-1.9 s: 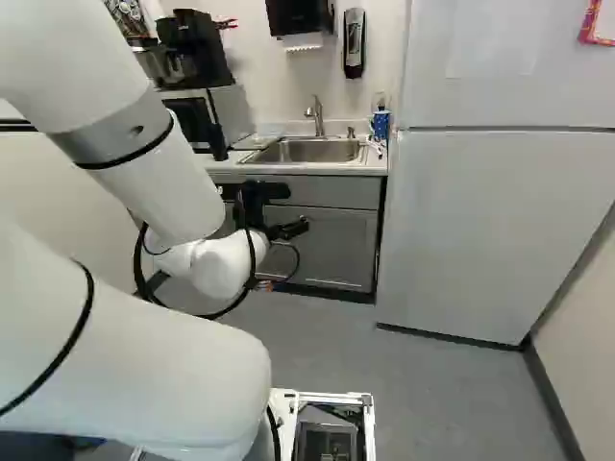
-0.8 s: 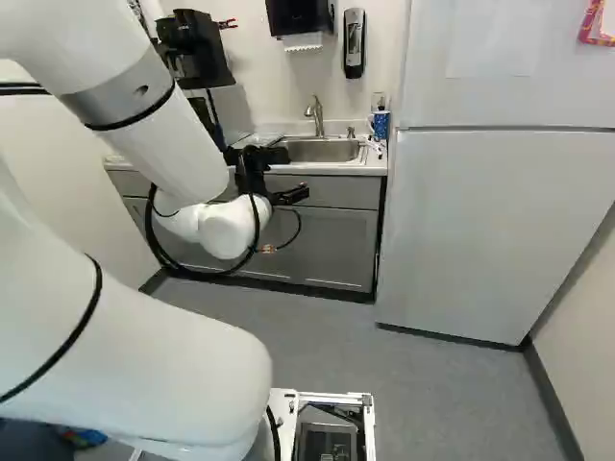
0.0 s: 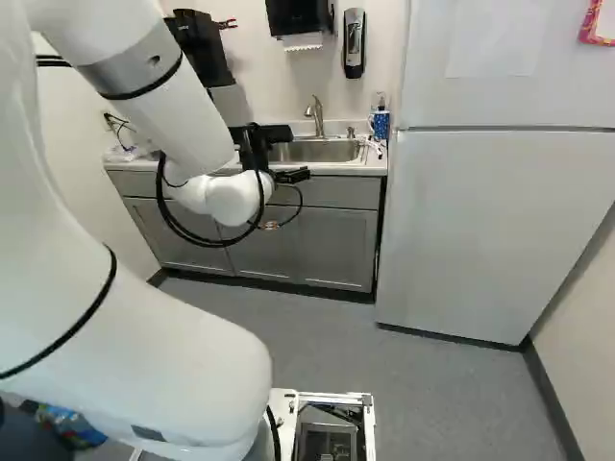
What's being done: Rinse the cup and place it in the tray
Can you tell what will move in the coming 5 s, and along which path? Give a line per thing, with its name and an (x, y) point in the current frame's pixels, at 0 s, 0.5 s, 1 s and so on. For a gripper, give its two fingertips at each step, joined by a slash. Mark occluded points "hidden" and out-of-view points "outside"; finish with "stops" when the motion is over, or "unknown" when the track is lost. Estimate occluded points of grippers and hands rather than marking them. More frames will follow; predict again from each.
dark blue tumbler cup: hidden hidden hidden hidden hidden (218, 142) (218, 142) (218, 142) (218, 142) (211, 143) (199, 146)
metal faucet handle: (317, 103) (317, 103) (317, 103) (317, 103) (317, 103) (317, 103) (317, 103) (317, 103) (317, 103) (311, 103) (304, 103)
black robot gripper: (264, 170)/(307, 172) (264, 164)/(307, 165) (263, 158)/(307, 158) (263, 150)/(307, 151) (262, 143)/(307, 143) (261, 135)/(307, 135) (260, 122)/(307, 122) (258, 109)/(306, 108) (258, 102)/(306, 101) stops

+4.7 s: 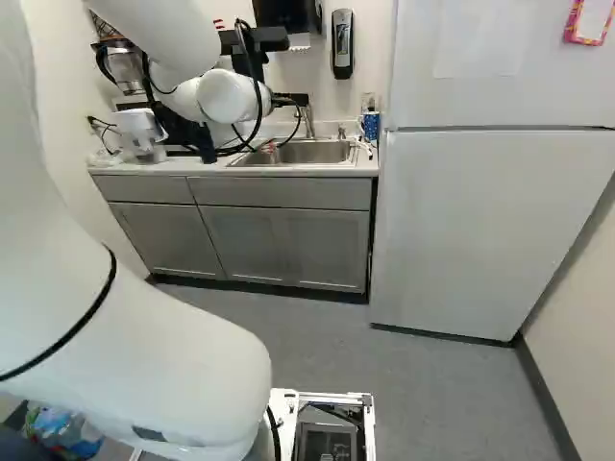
dark blue tumbler cup: (206, 143) (194, 148) (183, 154) (185, 157) (194, 159) (200, 163) (205, 166) (202, 168) (199, 170) stops
metal faucet handle: (307, 103) (303, 103) (300, 104) (309, 105) (325, 106) (339, 108) (351, 110) stops
black robot gripper: (258, 101)/(306, 100) (258, 101)/(306, 100) (258, 101)/(306, 100) (258, 101)/(306, 100) (258, 101)/(306, 100) (258, 101)/(306, 100) (258, 101)/(306, 100) (260, 100)/(307, 100) (263, 100)/(309, 99) (269, 99)/(314, 99) (283, 98)/(324, 97)

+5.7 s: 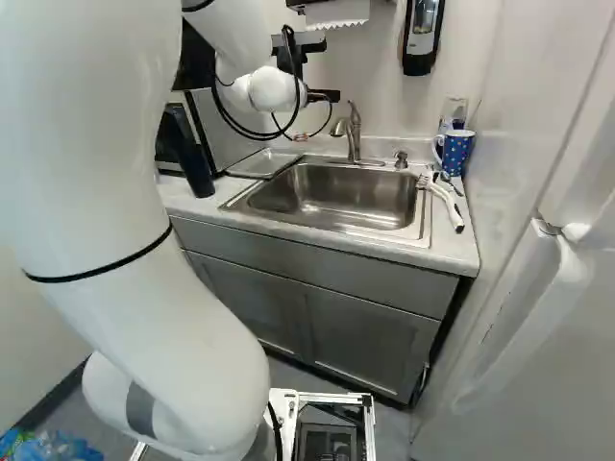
black robot gripper: (301, 96)/(338, 96) (307, 101)/(343, 101) (312, 105)/(348, 105) (317, 105)/(352, 105) (322, 103)/(356, 103) (324, 93)/(357, 93) (326, 93)/(359, 93) (312, 99)/(347, 99) (299, 104)/(335, 104) (286, 114)/(323, 115) (277, 132)/(317, 135)

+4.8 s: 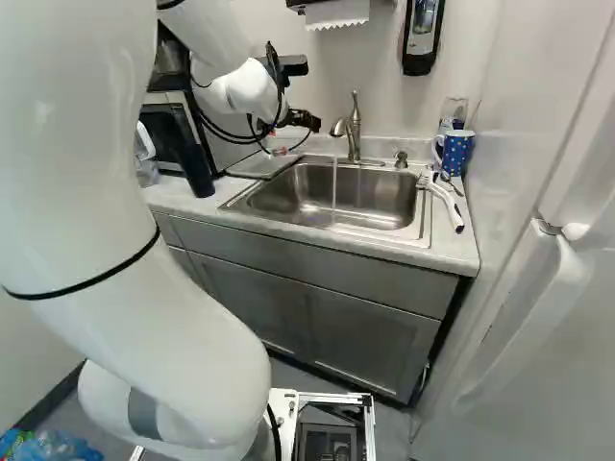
black robot gripper: (278, 125)/(317, 127) (278, 141)/(320, 145) (291, 150)/(332, 154) (304, 155)/(343, 159) (308, 157)/(348, 160) (308, 157)/(347, 161) (305, 157)/(345, 161) (295, 157)/(335, 160) (278, 157)/(319, 160) (263, 157)/(304, 160) (246, 157)/(287, 161)

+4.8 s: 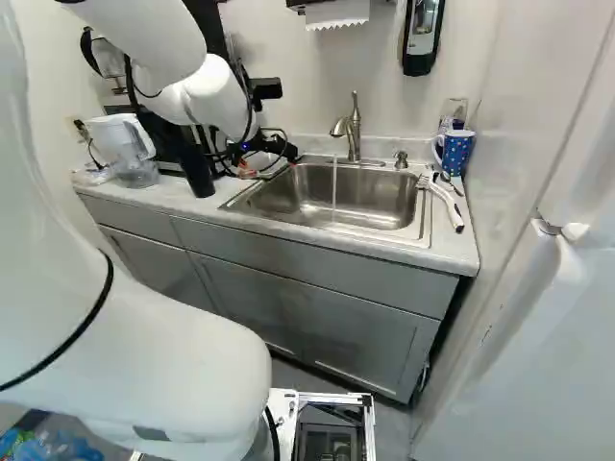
black robot gripper: (253, 157)/(294, 160) (236, 158)/(277, 162) (220, 158)/(259, 163) (203, 158)/(243, 163) (190, 158)/(229, 163) (184, 157)/(223, 162) (183, 153)/(221, 158) (182, 149)/(219, 153) (181, 150)/(218, 153) (181, 154)/(219, 156) (183, 157)/(219, 160)

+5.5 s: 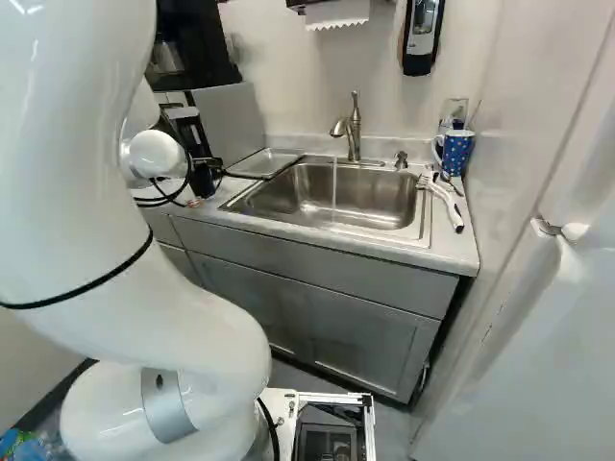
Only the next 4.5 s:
dark blue tumbler cup: (197, 171) (197, 171) (197, 171) (197, 171) (199, 169) (209, 157) (223, 143) (238, 133) (253, 130) (268, 130)
black robot gripper: (184, 160)/(220, 163) (184, 160)/(221, 163) (186, 156)/(223, 158) (186, 159)/(213, 162) (188, 157)/(212, 160) (198, 145)/(223, 147) (211, 133)/(237, 135) (226, 123)/(252, 124) (240, 120)/(266, 121) (255, 120)/(281, 121)

